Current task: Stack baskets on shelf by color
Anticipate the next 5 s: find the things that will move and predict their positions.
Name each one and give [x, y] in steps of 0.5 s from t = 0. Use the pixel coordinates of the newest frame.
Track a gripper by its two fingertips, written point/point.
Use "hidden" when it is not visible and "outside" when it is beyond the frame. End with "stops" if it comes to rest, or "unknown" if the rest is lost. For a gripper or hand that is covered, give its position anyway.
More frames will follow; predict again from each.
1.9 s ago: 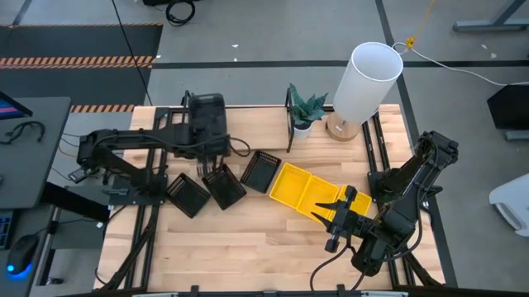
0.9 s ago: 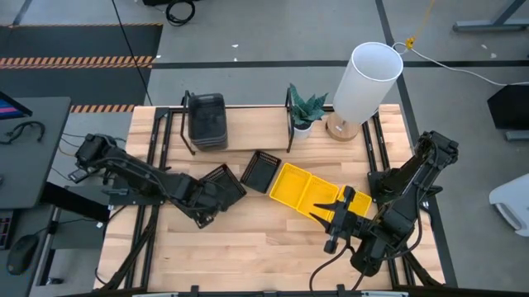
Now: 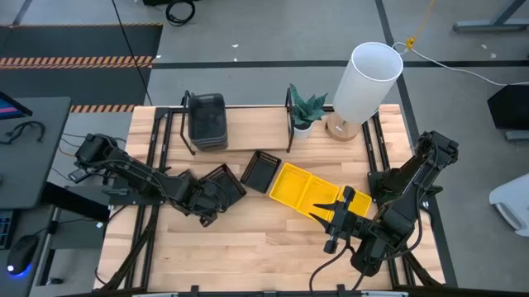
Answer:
black slotted basket: [189, 192] [192, 200] [195, 199] [197, 197] [201, 184] [209, 183] [217, 181] stops
robot's left gripper: [203, 205]/[204, 206] [202, 217]/[202, 217] [208, 211]/[208, 212] [204, 208]/[204, 209] [211, 190]/[211, 191] [225, 185]/[225, 186] [227, 192]/[228, 195] [244, 192]/[246, 202] [258, 184]/[256, 192] stops

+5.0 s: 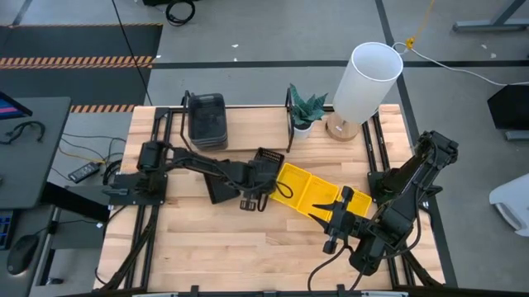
black slotted basket: [221, 181] [221, 181] [221, 181] [221, 181] [221, 181] [221, 181] [221, 181] [221, 181] [222, 182] [223, 184] [239, 172]
black slotted basket: [222, 182] [222, 182] [222, 182] [222, 182] [222, 182] [222, 182] [222, 182] [222, 182] [222, 183] [223, 185] [239, 172]
black slotted basket: [265, 169] [259, 176] [246, 180] [221, 175] [220, 179] [222, 181] [220, 178] [220, 179] [222, 181] [223, 183] [239, 171]
robot's left gripper: [259, 184]/[258, 191] [255, 192]/[254, 193] [244, 201]/[244, 201] [222, 198]/[222, 198] [226, 197]/[227, 199] [225, 192]/[228, 201] [223, 198]/[224, 199] [223, 196]/[226, 205] [225, 196]/[228, 205] [226, 205]/[226, 205] [244, 199]/[244, 199]

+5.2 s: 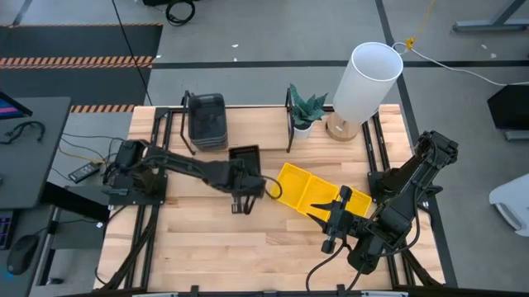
black slotted basket: [246, 167] [240, 142] [238, 134] stops
black slotted basket: [246, 167] [240, 143] [238, 134] stops
black slotted basket: [246, 166] [240, 141] [238, 133] stops
stack of gray baskets: [207, 122] [203, 122] [193, 120] [193, 120] [193, 120] [193, 120] [193, 120] [193, 120] [194, 120] [198, 120] [201, 120]
robot's left gripper: [246, 186]/[246, 187] [239, 161]/[239, 161] [239, 153]/[239, 153] [236, 147]/[237, 150] [231, 134]/[233, 145] [202, 109]/[205, 113] [199, 112]/[200, 114] [201, 120]/[201, 120] [209, 123]/[209, 123] [214, 123]/[214, 123] [218, 122]/[218, 122]

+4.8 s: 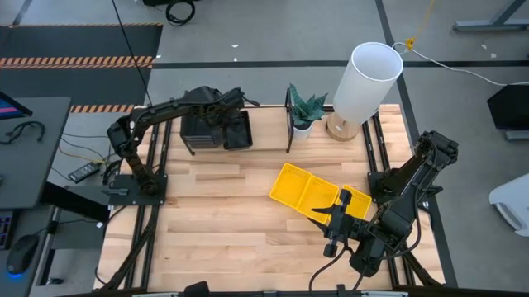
robot's left gripper: [217, 123]/[217, 123] [215, 118]/[216, 118] [225, 131]/[225, 131] [242, 141]/[242, 148] [239, 135]/[240, 146] [237, 134]/[238, 143] [234, 138]/[237, 144] [234, 131]/[238, 141] [264, 149]/[265, 160] [266, 188]/[265, 195] [254, 196]/[254, 203]

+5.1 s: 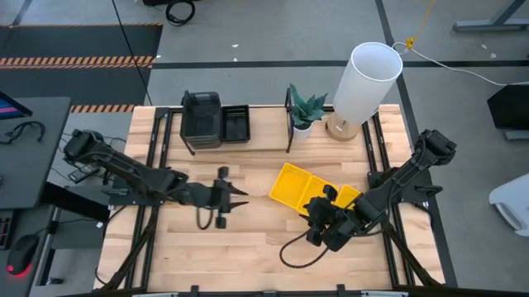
yellow basket: [290, 185] [290, 185] [290, 185] [290, 185] [290, 185] [291, 184] [293, 181] [305, 186] [318, 194] stops
robot's left gripper: [250, 195]/[249, 202] [224, 185]/[224, 193] [207, 180]/[207, 187] [196, 176]/[196, 178] [195, 180]/[195, 181] [195, 185]/[195, 188] [197, 175]/[197, 175] stops
robot's right gripper: [300, 215]/[303, 207] [303, 217]/[307, 209] [291, 217]/[294, 210] [280, 205]/[284, 196] [277, 206]/[281, 197] [279, 200]/[280, 198] [286, 196]/[286, 196] [294, 207]/[294, 206] [308, 215]/[308, 214] stops

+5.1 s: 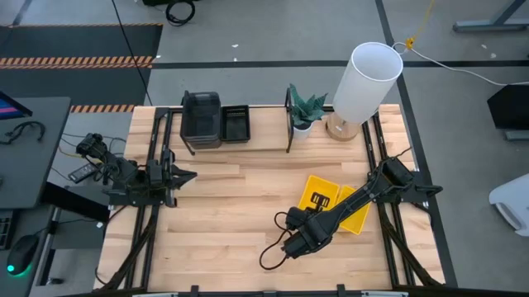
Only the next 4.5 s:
yellow basket: [350, 209] [350, 209] [350, 209] [350, 209] [350, 209] [349, 208] [342, 204] [328, 198] [320, 198] [317, 201]
robot's right gripper: [308, 217]/[308, 215] [313, 223]/[316, 216] [326, 227]/[329, 219] [334, 230]/[338, 222] [336, 228]/[340, 220] [344, 225]/[344, 225] [333, 222]/[333, 222] [313, 221]/[314, 220] stops

